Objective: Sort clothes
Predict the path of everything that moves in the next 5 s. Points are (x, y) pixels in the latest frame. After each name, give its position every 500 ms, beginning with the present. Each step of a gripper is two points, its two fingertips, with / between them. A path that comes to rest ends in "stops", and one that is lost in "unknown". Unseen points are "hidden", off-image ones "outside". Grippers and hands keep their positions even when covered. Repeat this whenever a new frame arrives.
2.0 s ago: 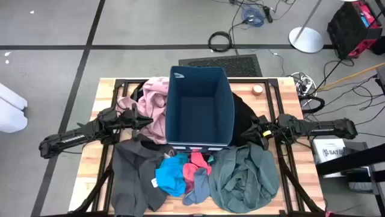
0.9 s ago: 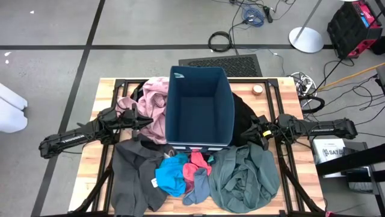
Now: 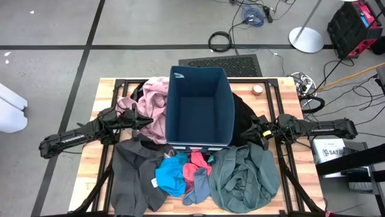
robot's left gripper: (154, 120)/(154, 122) (154, 120)/(154, 122) (154, 120)/(154, 122) (154, 120)/(154, 122) (154, 119)/(154, 121) (153, 115)/(153, 117) (152, 112)/(153, 113) (152, 112)/(153, 113) (151, 109)/(151, 111) (148, 104)/(148, 106) (145, 103)/(147, 108)
robot's right gripper: (239, 135)/(239, 135) (239, 135)/(239, 135) (239, 133)/(239, 133) (239, 132)/(239, 132) (239, 131)/(239, 131) (239, 130)/(239, 130) (239, 129)/(239, 129) (239, 131)/(239, 131) (239, 123)/(239, 123) (244, 113)/(245, 109) (244, 113)/(245, 108)

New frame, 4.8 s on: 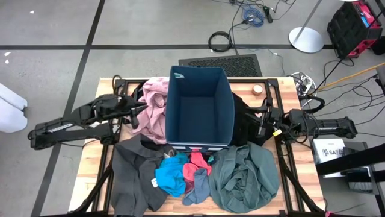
pink sock: (190, 172) (190, 172) (190, 172) (190, 172) (190, 172) (190, 172) (190, 172) (190, 171) (192, 170) (195, 164) (197, 136)
robot's left gripper: (147, 104)/(149, 107) (148, 105)/(150, 113) (153, 137)/(152, 143) (163, 162)/(160, 169) (178, 172)/(177, 180) (189, 172)/(187, 180) (188, 170)/(184, 178) (190, 169)/(186, 176) (190, 174)/(190, 174) (196, 165)/(195, 166) (193, 129)/(193, 130)
robot's right gripper: (244, 113)/(245, 108) (244, 113)/(245, 108) (244, 113)/(245, 108) (243, 114)/(244, 109) (240, 120)/(241, 116) (241, 126)/(240, 122) stops

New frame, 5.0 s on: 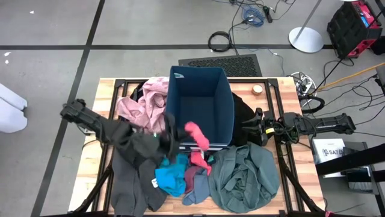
pink sock: (197, 136) (197, 107) (195, 105) (193, 121) stops
robot's left gripper: (193, 129)/(193, 130) (194, 91)/(194, 91) (192, 82)/(194, 88) (202, 111)/(200, 119) (197, 167)/(192, 175) (200, 161)/(198, 168) (199, 159)/(197, 165) (203, 161)/(201, 166) (205, 156)/(203, 160) (205, 154)/(204, 157) (209, 155)/(209, 155)

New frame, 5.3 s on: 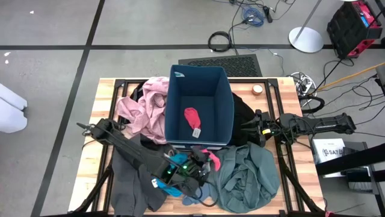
pink sock: (210, 159) (202, 128) (199, 99) (195, 84) (192, 101) (191, 106) stops
robot's left gripper: (210, 152)/(210, 152) (199, 118)/(199, 118) (195, 84)/(195, 84) (188, 73)/(189, 75) (188, 74)/(190, 78) (170, 88)/(171, 93) (162, 104)/(164, 109) (143, 77)/(146, 80) (134, 72)/(137, 73) (135, 78)/(141, 80) (135, 83)/(142, 84)

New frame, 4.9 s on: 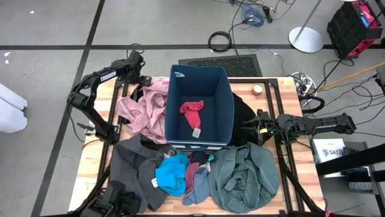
black underwear: (138, 93) (138, 93) (138, 93) (138, 92) (135, 89) (132, 78) (139, 86) (138, 99) (142, 93) (147, 98) (152, 98)
robot's left gripper: (135, 82)/(142, 84) (134, 88)/(141, 90) (137, 88)/(139, 89) (136, 86)/(136, 86) (136, 77)/(136, 77) (126, 57)/(126, 57) (119, 58)/(119, 58) (118, 65)/(118, 65) (120, 66)/(120, 66) (136, 68)/(136, 68) (142, 69)/(141, 70)
robot's right gripper: (240, 128)/(240, 124) (240, 128)/(240, 125) (240, 128)/(240, 125) (240, 128)/(240, 124) (241, 126)/(240, 122) (250, 123)/(248, 118) (247, 112)/(246, 107) (195, 111)/(195, 95) (150, 92)/(152, 75) (138, 90)/(141, 74) (143, 78)/(143, 77)

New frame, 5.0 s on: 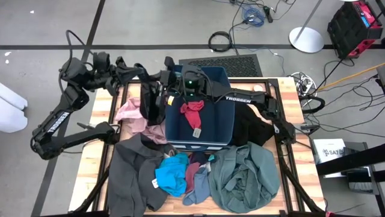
black underwear: (152, 98) (166, 81) (213, 61) (253, 65) (245, 91) (243, 101) (242, 105) stops
robot's left gripper: (142, 69)/(141, 70) (143, 72)/(143, 76) (143, 74)/(144, 79) (143, 74)/(144, 79) (142, 75)/(143, 79) (142, 74)/(143, 79) (142, 74)/(143, 79) (142, 74)/(143, 79) (144, 96)/(143, 101) (134, 120)/(134, 123) (138, 137)/(139, 140)
robot's right gripper: (143, 78)/(143, 77) (161, 58)/(161, 58) (234, 19)/(235, 19) (268, 32)/(268, 32) (253, 69)/(253, 69) (242, 105)/(242, 105) (241, 112)/(243, 111) (244, 109)/(249, 106) (241, 110)/(244, 106) (235, 119)/(237, 113) (235, 118)/(236, 112)

